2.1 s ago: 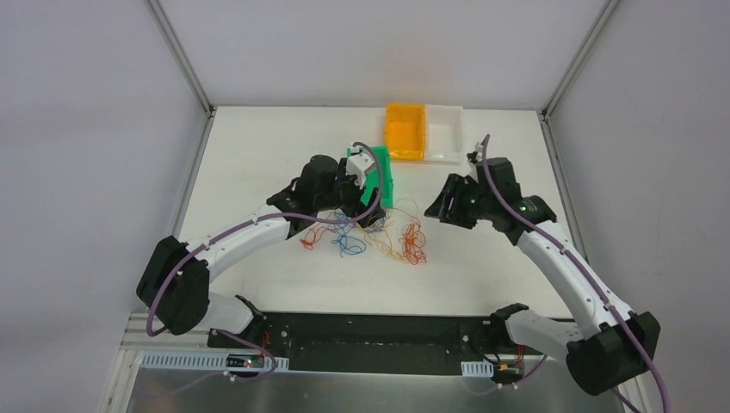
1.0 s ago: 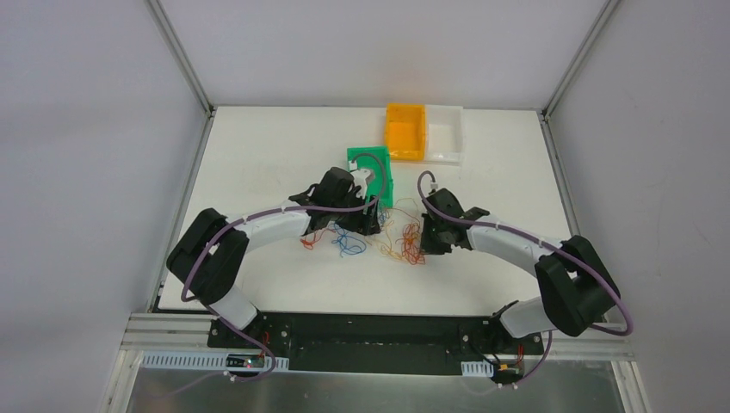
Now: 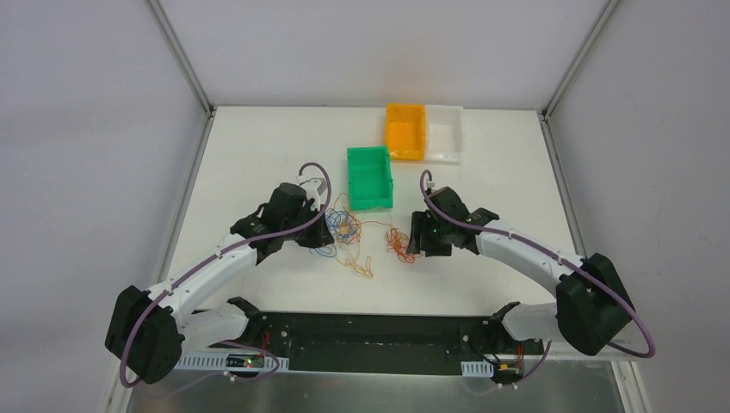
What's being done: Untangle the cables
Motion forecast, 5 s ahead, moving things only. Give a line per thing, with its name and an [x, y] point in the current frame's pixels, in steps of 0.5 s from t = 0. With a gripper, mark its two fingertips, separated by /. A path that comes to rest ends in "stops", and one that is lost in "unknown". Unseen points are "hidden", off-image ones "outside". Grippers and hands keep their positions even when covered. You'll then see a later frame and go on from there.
red-orange cable: [398, 243] [404, 242] [415, 239] [436, 231] [427, 220] [423, 215] [424, 212] [416, 210] [379, 227] [389, 234] [388, 236]
yellow cable: [352, 246] [348, 245] [338, 243] [337, 243] [339, 248] stops
robot's left gripper: [333, 239]/[333, 239] [329, 240]/[330, 240] [303, 234]/[303, 234] [287, 234]/[294, 233] [327, 213]/[349, 223] [382, 200]/[394, 220] [405, 210]/[412, 229] [396, 219]/[396, 220] [371, 226]/[371, 227] [385, 230]/[385, 231] [383, 236]/[383, 236]
robot's right gripper: [408, 252]/[425, 253] [411, 251]/[421, 252] [429, 241]/[429, 241] [477, 223]/[477, 223] [452, 194]/[452, 194] [444, 186]/[444, 186] [439, 188]/[439, 188] [473, 179]/[473, 179] [463, 190]/[475, 197] [398, 236]/[414, 233] [398, 238]/[418, 234]

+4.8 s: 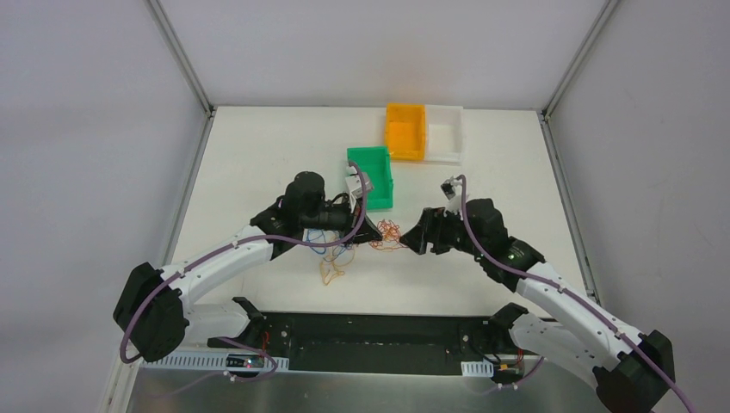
red-orange cable: [388, 235] [388, 237] [390, 234] [412, 222] [432, 221] [449, 229] [455, 219] [440, 193] [437, 186] [466, 194] [504, 201]
yellow cable: [340, 252] [340, 252] [340, 252] [349, 244] [364, 241] [376, 241] [381, 238] [375, 233] [364, 233] [354, 239] [346, 240]
robot's left gripper: [384, 235]/[384, 236] [383, 237]/[383, 237] [384, 239]/[384, 240] [361, 213]/[361, 213] [311, 201]/[311, 202] [256, 197]/[257, 197] [331, 213]/[331, 213] [369, 204]/[387, 233] [394, 199]/[407, 229] [375, 204]/[375, 204] [305, 222]/[306, 222]
robot's right gripper: [400, 238]/[418, 235] [394, 238]/[413, 231] [389, 237]/[398, 231] [424, 224]/[424, 224] [471, 234]/[471, 234] [491, 241]/[491, 241] [467, 216]/[467, 216] [448, 189]/[448, 189] [443, 183]/[443, 183] [493, 186]/[493, 186] [519, 196]/[519, 196]

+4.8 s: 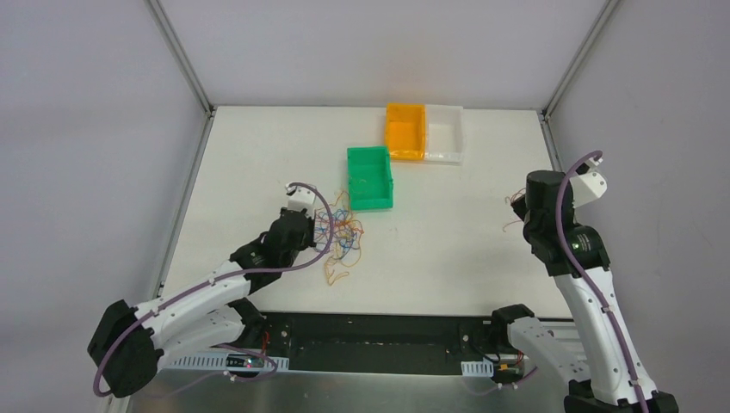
red-orange cable: [517, 209] [479, 184] [463, 162] [446, 140] [451, 159] [463, 189] [467, 192] stops
yellow cable: [346, 240] [346, 240] [349, 240] [353, 240] [355, 240] [356, 241] [366, 240] [387, 243] [406, 258] [399, 274] [398, 277]
orange bin: [406, 131] [406, 131] [406, 131] [406, 131] [418, 144] [434, 160] stops
translucent white bin: [444, 133] [444, 133] [444, 133] [444, 133] [454, 155] [467, 184] [471, 186] stops
robot's left gripper: [310, 219]/[311, 220] [307, 224]/[307, 224] [321, 231]/[322, 231] [325, 234]/[326, 234] [327, 235]/[327, 235] [329, 235]/[330, 235] [341, 232]/[342, 232] [368, 235]/[369, 235] [397, 241]/[397, 241] [382, 226]/[404, 245] [324, 226]/[356, 227]
robot's right gripper: [528, 197]/[528, 197] [493, 173]/[493, 173] [467, 125]/[467, 125] [455, 119]/[455, 119] [454, 158]/[454, 158] [474, 196]/[474, 196] [466, 178]/[485, 191] [451, 179]/[474, 197] [438, 218]/[459, 231] [434, 230]/[455, 243] [419, 241]/[448, 251]

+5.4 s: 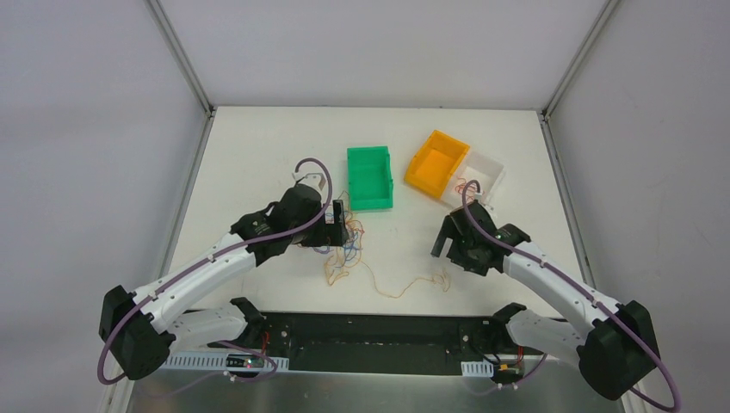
yellow cable: [398, 277] [394, 275] [395, 258] [403, 262] [393, 276] [387, 275] [383, 265] [385, 242] [419, 231] [446, 227] [454, 235]
multicoloured cable tangle: [339, 240] [340, 240] [340, 240] [340, 240] [339, 241] [337, 241] [338, 240] [341, 238] [346, 236] [352, 235] [356, 236]
robot's left gripper: [315, 234]/[348, 235] [315, 240]/[347, 241] [314, 246]/[346, 246] [312, 248]/[344, 247] [309, 241]/[341, 241] [301, 234]/[334, 231] [308, 237]/[340, 234] [307, 234]/[337, 229] [303, 234]/[334, 229] [301, 236]/[330, 229] [325, 229]/[354, 224]
robot's right gripper: [434, 254]/[465, 266] [432, 268]/[434, 269] [451, 242]/[451, 242] [448, 242]/[464, 250] [396, 275]/[428, 268] [375, 282]/[405, 272] [382, 273]/[387, 272] [410, 250]/[410, 250] [443, 239]/[443, 239] [462, 219]/[462, 219] [452, 220]/[452, 220]

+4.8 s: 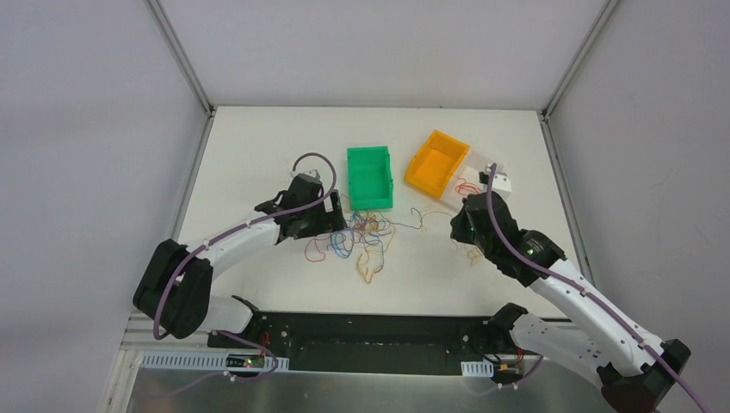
yellow cable: [454, 235] [454, 235] [458, 234] [437, 245] [422, 259] [420, 262] [420, 262] [420, 262] [420, 259] [422, 237] [414, 198]
multicoloured cable tangle: [355, 236] [358, 236] [316, 228] [314, 228] stops
robot's left gripper: [316, 231]/[346, 225] [338, 233]/[340, 233] [282, 217]/[283, 217] [294, 225]/[295, 225] [296, 229]/[321, 221] [319, 227]/[348, 226] [350, 238]/[378, 241] [363, 241]/[390, 241] [379, 250]/[398, 250] [402, 236]/[402, 236] [407, 185]/[407, 185]
robot's right gripper: [454, 220]/[454, 220] [451, 221]/[451, 221] [463, 228]/[463, 228] [425, 234]/[425, 234] [435, 228]/[466, 241] [455, 238]/[484, 256] [453, 243]/[482, 262] [434, 249]/[463, 264] [443, 258]/[447, 260] [441, 243]/[441, 243] [433, 188]/[433, 188]

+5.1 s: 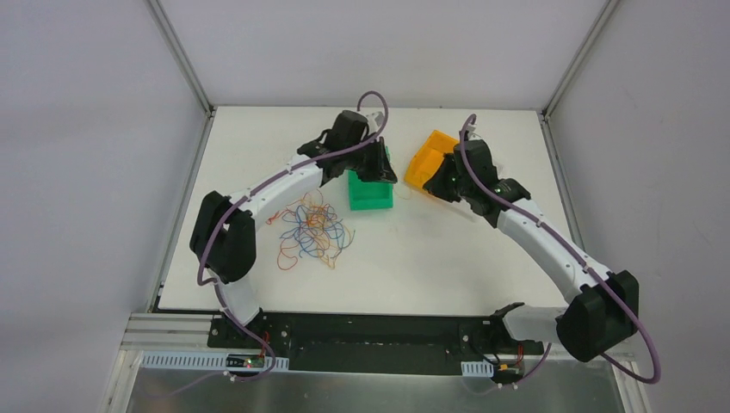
yellow cable: [412, 189] [378, 184] [367, 187] [366, 184] [372, 180] stops
multicoloured cable tangle: [311, 232] [311, 232] [311, 232] [311, 232] [311, 232] [312, 232] [315, 235] [330, 243] stops
robot's left gripper: [398, 179]/[398, 179] [376, 182]/[377, 182] [358, 183]/[372, 179] [348, 171]/[369, 166] [314, 192]/[343, 190] [292, 230]/[321, 229] [310, 239]/[319, 239] [338, 264]/[339, 264] [343, 255]/[356, 257] [322, 246]/[346, 246] [308, 249]/[332, 245]
robot's right gripper: [425, 186]/[425, 186] [377, 177]/[377, 177] [372, 169]/[372, 169] [373, 178]/[373, 178] [365, 172]/[384, 177] [390, 179]/[417, 186] [414, 218]/[440, 224] [405, 225]/[430, 232] [395, 241]/[419, 246] [385, 259]/[408, 262] [366, 244]/[380, 244]

